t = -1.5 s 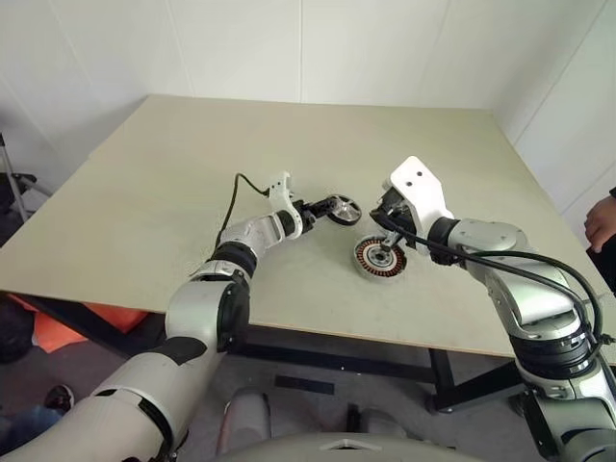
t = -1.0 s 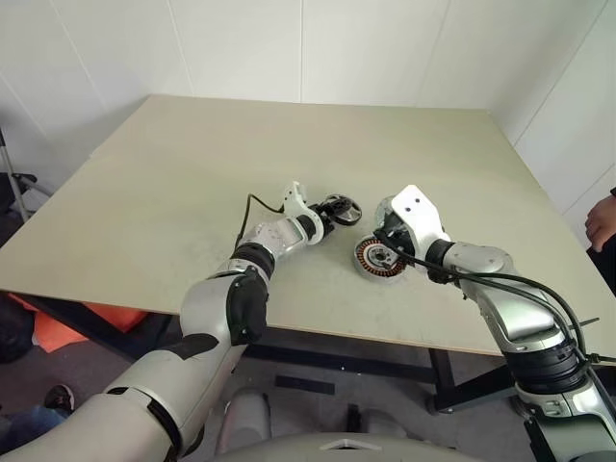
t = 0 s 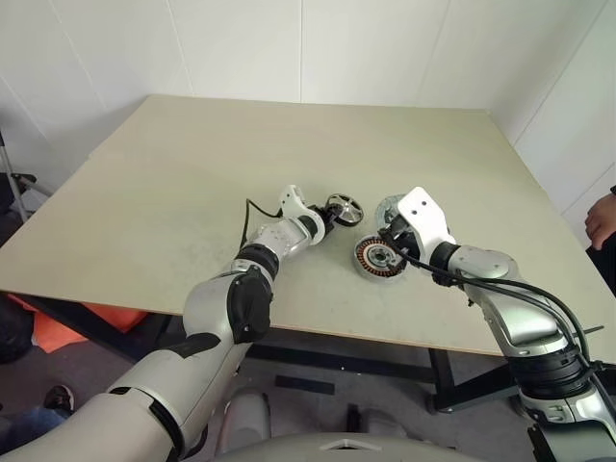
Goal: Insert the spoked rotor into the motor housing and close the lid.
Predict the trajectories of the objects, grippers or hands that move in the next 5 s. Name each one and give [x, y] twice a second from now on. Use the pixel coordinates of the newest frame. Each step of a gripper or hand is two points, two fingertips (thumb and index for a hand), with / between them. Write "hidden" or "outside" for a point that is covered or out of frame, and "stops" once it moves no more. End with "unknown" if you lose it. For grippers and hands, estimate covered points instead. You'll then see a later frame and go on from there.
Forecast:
spoked rotor: [345, 210] [334, 204] [323, 199] [325, 195] [359, 222] [388, 244] [387, 251] [381, 254] [377, 255] stops
left gripper: [341, 207]/[338, 212] [328, 202]/[325, 208] [315, 198]/[312, 203] [315, 195]/[313, 201] [349, 219]/[346, 224] [380, 239]/[376, 244] [379, 246]/[375, 251] [372, 239]/[366, 247] [349, 223]/[344, 230] [326, 208]/[323, 213] [319, 203]/[316, 208]
right gripper: [391, 267]/[387, 246] [401, 262]/[397, 243] [411, 257]/[406, 239] [419, 253]/[414, 236] [422, 255]/[418, 237] [425, 257]/[422, 239] [428, 258]/[424, 241] [428, 258]/[424, 241] [406, 259]/[403, 245] [384, 260]/[381, 250] [392, 253]/[389, 245]
human hand: [597, 249]/[589, 239] [598, 250]/[591, 239] [600, 250]/[593, 239] [599, 250]/[592, 240] [598, 250]/[591, 239] [598, 249]/[591, 239] [599, 249]/[592, 239] [596, 248]/[588, 238] [603, 246]/[588, 242] [611, 244]/[587, 246] [614, 241]/[590, 245]

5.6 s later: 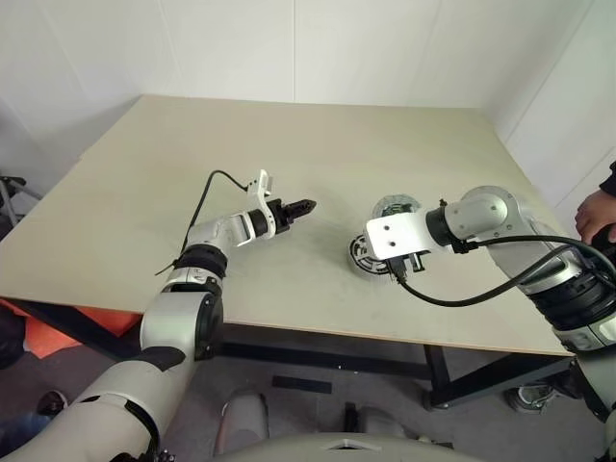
spoked rotor: [374, 255] [370, 253] [364, 251] [358, 248] [351, 241] [344, 238] [340, 240] stops
round motor housing: [372, 257] [368, 256] [363, 254] [356, 251] [348, 246] [342, 243] [338, 245] stops
grey motor lid: [398, 216] [393, 215] [387, 214] [389, 228] [391, 247] [389, 252] [387, 246] [384, 239] [386, 238] [388, 237] [391, 237]
left gripper: [316, 202]/[313, 207] [307, 209]/[304, 214] [301, 214]/[298, 218] [300, 218]/[297, 223] [299, 224]/[296, 229] [297, 225]/[294, 230] [294, 224]/[291, 228] [292, 222]/[289, 227] stops
right gripper: [386, 253]/[384, 246] [382, 255]/[380, 249] [377, 256]/[375, 249] [362, 255]/[362, 250] [341, 251]/[343, 247] [328, 245]/[331, 241] [324, 238]/[326, 234] [319, 230]/[321, 227] [349, 224]/[350, 219] [401, 222]/[399, 213] [452, 220]/[449, 207]
human hand: [612, 241]/[585, 244] [604, 238]/[578, 241] [592, 234]/[567, 238] [595, 234]/[571, 238] [598, 232]/[574, 236] [601, 233]/[576, 236] [604, 234]/[579, 238] [606, 236]/[581, 239] [608, 237]/[583, 241] [611, 239]/[586, 243] [614, 241]/[589, 244]

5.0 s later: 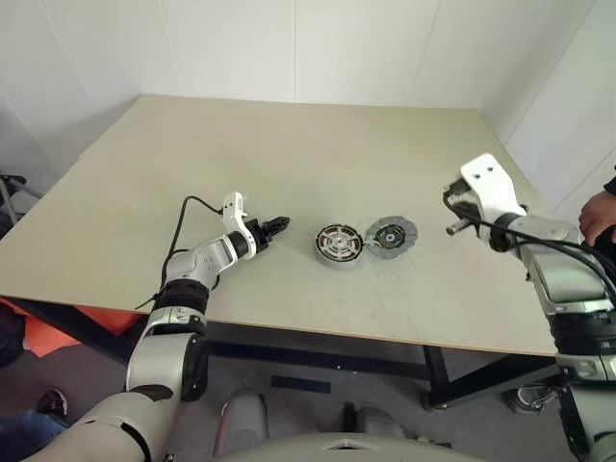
grey motor lid: [391, 237] [390, 234] [363, 218] [346, 231] [338, 240] stops
right gripper: [452, 220]/[449, 207] [416, 238]/[414, 231] [368, 225]/[370, 222] [359, 228]/[361, 225] [359, 218]/[362, 216] [342, 231]/[358, 220] [328, 242]/[354, 223] [322, 245]/[346, 224] [325, 244]/[346, 226] stops

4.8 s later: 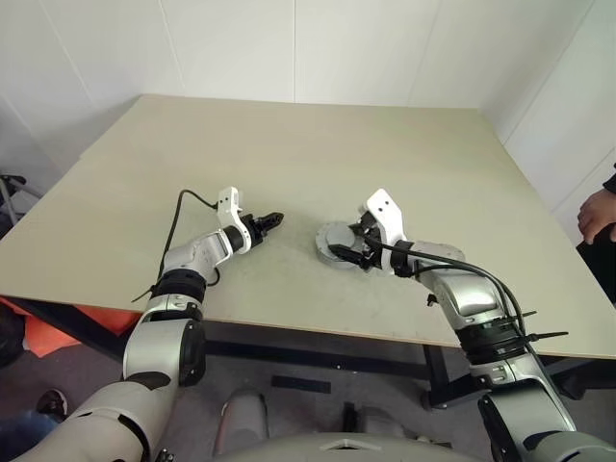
left gripper: [284, 214]/[281, 218] [307, 215]/[303, 219] [329, 216]/[325, 220] [346, 228]/[342, 233] [339, 233]/[336, 237] [338, 234]/[335, 238] [339, 234]/[335, 239] [335, 233]/[332, 237] [329, 231]/[326, 235] [327, 229]/[324, 234] [326, 226]/[323, 231]
right gripper: [328, 246]/[348, 226] [331, 248]/[351, 228] [334, 250]/[354, 229] [334, 251]/[355, 230] [334, 250]/[360, 229] [339, 249]/[361, 219] [358, 245]/[368, 236] [353, 249]/[358, 253] [338, 238]/[346, 254] [334, 237]/[341, 253] [335, 232]/[341, 251]
human hand: [613, 241]/[588, 244] [606, 245]/[590, 242] [600, 250]/[593, 240] [601, 263]/[591, 252] [595, 272]/[584, 260] [579, 239]/[565, 228] [567, 219]/[555, 209] [574, 230]/[561, 219] [605, 239]/[582, 239] [603, 252]/[589, 244] [597, 257]/[585, 247]

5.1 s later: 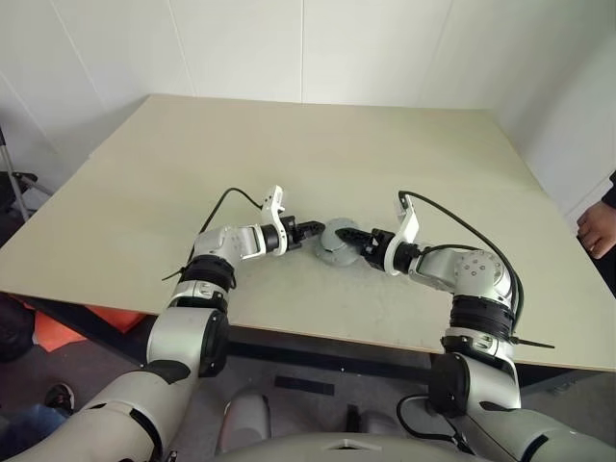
round motor housing: [339, 244] [348, 210] [331, 189] [317, 169] [312, 176] [313, 177] [314, 179] [314, 185] [270, 189] [227, 194] [209, 199]
grey motor lid: [340, 239] [348, 205] [332, 183] [317, 162] [312, 168] [313, 169] [314, 171] [314, 179] [270, 184] [227, 189] [209, 194]
left gripper: [325, 225]/[322, 230] [302, 199]/[299, 204] [297, 186]/[300, 202] [295, 173]/[302, 200] [311, 161]/[317, 195] [306, 152]/[309, 193] [304, 164]/[307, 192] [305, 171]/[307, 194] [263, 176]/[265, 196] [220, 181]/[223, 198] [200, 182]/[205, 203]
right gripper: [335, 231]/[342, 250] [348, 197]/[352, 216] [332, 174]/[337, 196] [318, 153]/[323, 178] [312, 160]/[319, 184] [313, 161]/[320, 185] [313, 163]/[320, 187] [313, 153]/[321, 191] [322, 155]/[331, 187] [330, 157]/[341, 184] [334, 158]/[345, 183]
human hand: [596, 257]/[584, 247] [608, 253]/[600, 242] [600, 242]/[591, 232] [595, 235]/[585, 224] [599, 244]/[588, 234] [611, 256]/[600, 245] [613, 257]/[602, 246] [612, 256]/[601, 245] [613, 259]/[603, 248] [614, 262]/[606, 251] [614, 262]/[609, 253]

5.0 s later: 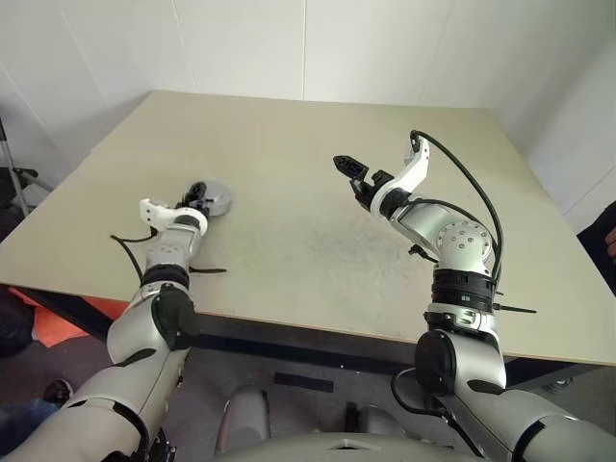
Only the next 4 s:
left gripper: [200, 182]/[205, 203] [115, 153]/[123, 180] [187, 84]/[159, 96] [303, 166]/[279, 148] [321, 221]/[299, 200] stops
right gripper: [334, 158]/[345, 183] [340, 165]/[351, 187] [382, 110]/[422, 110] [410, 145]/[449, 133] [393, 210]/[421, 192] [389, 202]/[418, 184] [385, 200]/[415, 183] [383, 197]/[413, 179] [383, 195]/[413, 177]

